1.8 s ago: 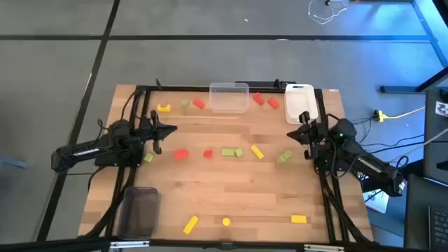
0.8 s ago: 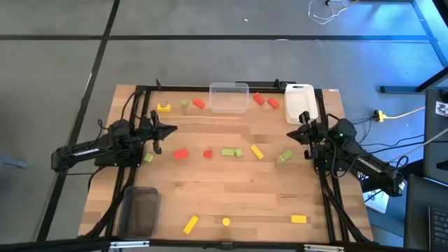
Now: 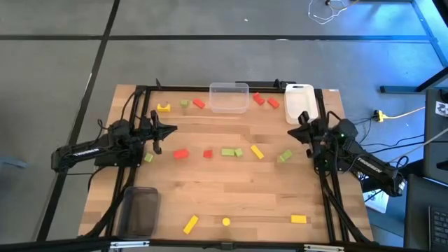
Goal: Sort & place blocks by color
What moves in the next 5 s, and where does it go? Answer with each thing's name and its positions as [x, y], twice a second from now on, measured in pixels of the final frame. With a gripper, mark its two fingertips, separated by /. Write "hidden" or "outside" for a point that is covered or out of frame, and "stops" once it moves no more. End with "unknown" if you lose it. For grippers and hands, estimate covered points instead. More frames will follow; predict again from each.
robot's right gripper: [289, 132]/[289, 131] [295, 127]/[295, 127] [298, 128]/[298, 128] [299, 133]/[299, 131] [291, 132]/[292, 129] [282, 130]/[283, 127] [286, 140]/[286, 136] [283, 151]/[285, 148] [282, 155]/[285, 152] stops

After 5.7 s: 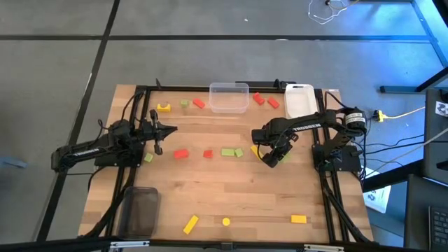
green arch block: [285, 156] hidden hidden hidden hidden hidden hidden hidden hidden [295, 111] [295, 111]
robot's right gripper: [281, 159]/[284, 156] [281, 160]/[284, 156] [281, 160]/[284, 156] [282, 160]/[285, 157] [278, 150]/[278, 149] [277, 132]/[278, 130] [291, 110]/[292, 109] [295, 108]/[296, 107] [292, 108]/[296, 107] [278, 107]/[281, 105] [265, 141]/[267, 137]

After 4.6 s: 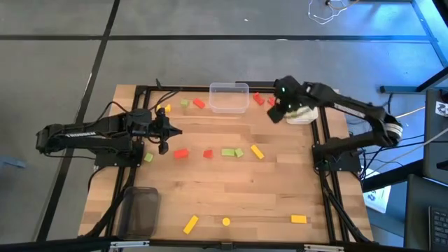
long yellow block: [257, 152] [257, 152] [257, 152] [257, 152] [257, 152] [257, 152] hidden hidden hidden hidden [237, 93]
robot's right gripper: [273, 110]/[276, 108] [265, 147]/[267, 143] [264, 161]/[264, 156] [262, 166]/[263, 162] [260, 164]/[261, 159] [257, 160]/[261, 151] [257, 154]/[262, 146] [256, 157]/[261, 149] [258, 153]/[260, 151] [247, 134]/[249, 132] [239, 99]/[240, 98]

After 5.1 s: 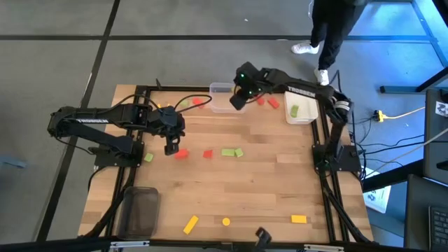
long yellow block: [237, 93] [235, 93] hidden hidden hidden hidden [235, 109] hidden [235, 109] stops
robot's left gripper: [185, 134]/[185, 134] [185, 134]/[185, 134] [185, 133]/[185, 133] [185, 133]/[185, 133] [185, 134]/[185, 134] [185, 134]/[185, 134] [185, 134]/[185, 134] [185, 136]/[185, 136] [184, 145]/[184, 145] [184, 149]/[184, 149] [186, 150]/[186, 150]
robot's right gripper: [237, 97]/[239, 95] [236, 98]/[237, 96] [235, 101]/[237, 100] [233, 97]/[235, 95] [233, 96]/[235, 94] [233, 96]/[235, 94] [234, 98]/[236, 95] [236, 116]/[236, 111] [238, 137]/[238, 132] [250, 146]/[249, 141] [250, 147]/[250, 142]

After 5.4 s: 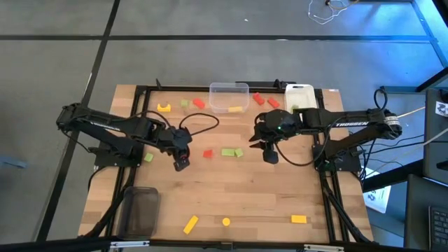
robot's left gripper: [189, 154]/[189, 154] [190, 147]/[190, 147] [190, 143]/[192, 145] [183, 141]/[190, 150] [180, 145]/[185, 156] [180, 145]/[185, 156] [180, 149]/[185, 160] [180, 147]/[185, 156] [183, 150]/[185, 154] [183, 158]/[185, 163] [164, 176]/[167, 180]
robot's right gripper: [250, 147]/[250, 142] [250, 147]/[250, 142] [250, 147]/[250, 142] [250, 147]/[250, 142] [250, 147]/[249, 142] [250, 147]/[249, 142] [250, 147]/[249, 142] [250, 147]/[249, 142] [250, 147]/[249, 142] [250, 147]/[249, 142] [252, 160]/[250, 155]

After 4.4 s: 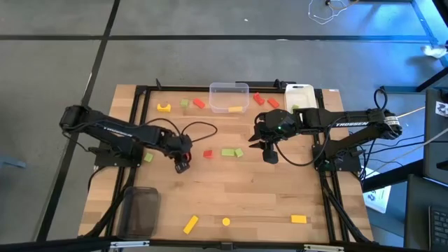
red rectangular block: [183, 157] hidden [157, 181] hidden hidden hidden [137, 212] stops
robot's left gripper: [185, 156]/[187, 160] [167, 173]/[170, 177] [159, 181]/[162, 186] [140, 203]/[144, 207] [136, 206]/[142, 211] [149, 201]/[154, 207] [165, 172]/[170, 179] [176, 156]/[179, 164] stops
robot's right gripper: [250, 147]/[249, 142] [251, 159]/[249, 154] [254, 161]/[251, 156] [253, 160]/[251, 155] [252, 160]/[250, 155] [251, 159]/[248, 154] [247, 158]/[244, 153] [244, 151]/[243, 146] [243, 151]/[242, 147] [240, 149]/[240, 139] [241, 155]/[239, 146]

